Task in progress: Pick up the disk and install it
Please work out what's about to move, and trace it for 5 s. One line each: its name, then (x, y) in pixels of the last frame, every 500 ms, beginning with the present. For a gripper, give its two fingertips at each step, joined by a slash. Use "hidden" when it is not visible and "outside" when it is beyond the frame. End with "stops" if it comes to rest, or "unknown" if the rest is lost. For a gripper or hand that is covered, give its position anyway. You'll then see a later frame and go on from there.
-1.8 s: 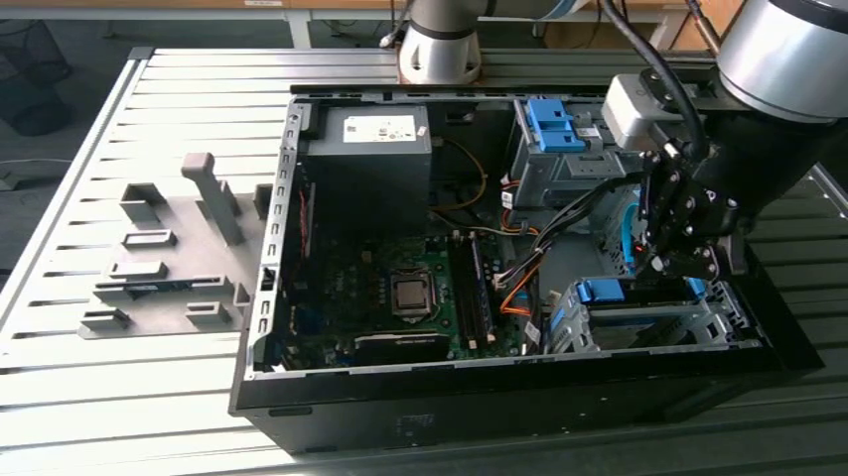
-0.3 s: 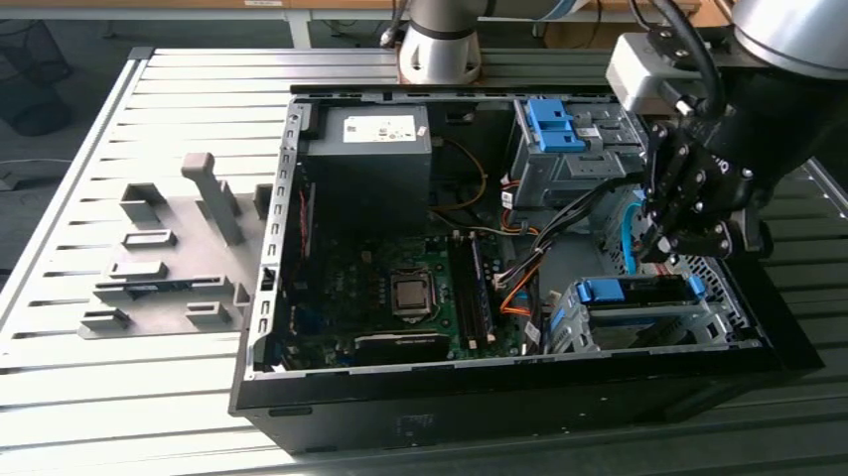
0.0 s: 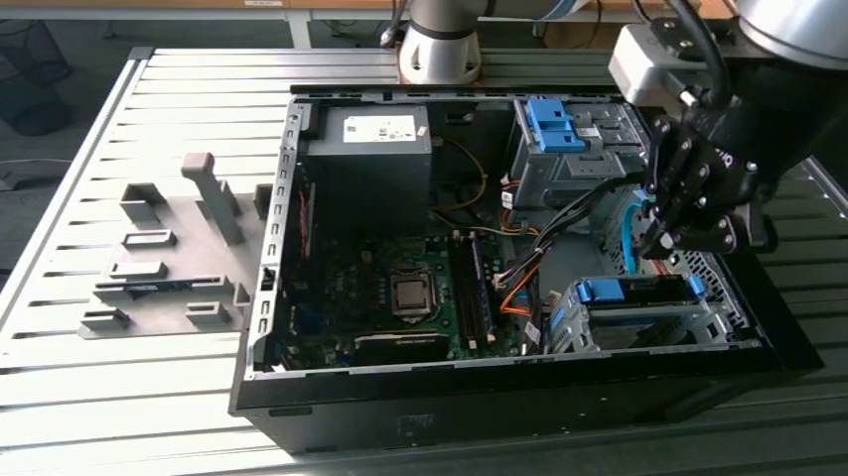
black robot gripper: (640, 258)/(651, 262) (644, 243)/(654, 248) (642, 229)/(653, 234) (639, 217)/(650, 223) (636, 206)/(647, 213) (636, 202)/(648, 213) (637, 202)/(649, 214) (639, 204)/(649, 216) (638, 207)/(649, 218) (637, 210)/(648, 220) (635, 214)/(647, 223)

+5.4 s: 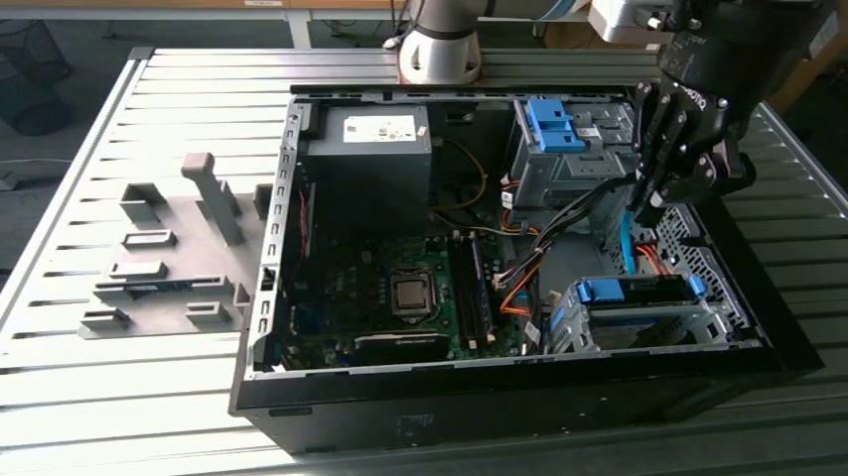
black robot gripper: (633, 218)/(644, 226) (631, 220)/(642, 228) (630, 223)/(641, 231) (629, 228)/(640, 235) (628, 232)/(639, 239) (627, 237)/(637, 243) (627, 241)/(637, 247) (627, 246)/(638, 252) (629, 255)/(639, 260) (630, 260)/(640, 266) (630, 265)/(640, 269)

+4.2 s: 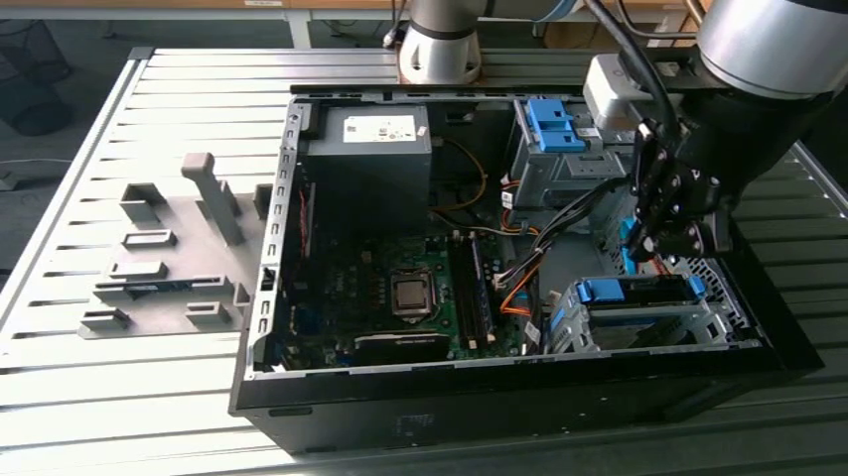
black robot gripper: (629, 258)/(640, 263) (630, 262)/(640, 267) (631, 266)/(641, 271) (631, 271)/(641, 275) (632, 275)/(641, 279) (632, 278)/(641, 282) stops

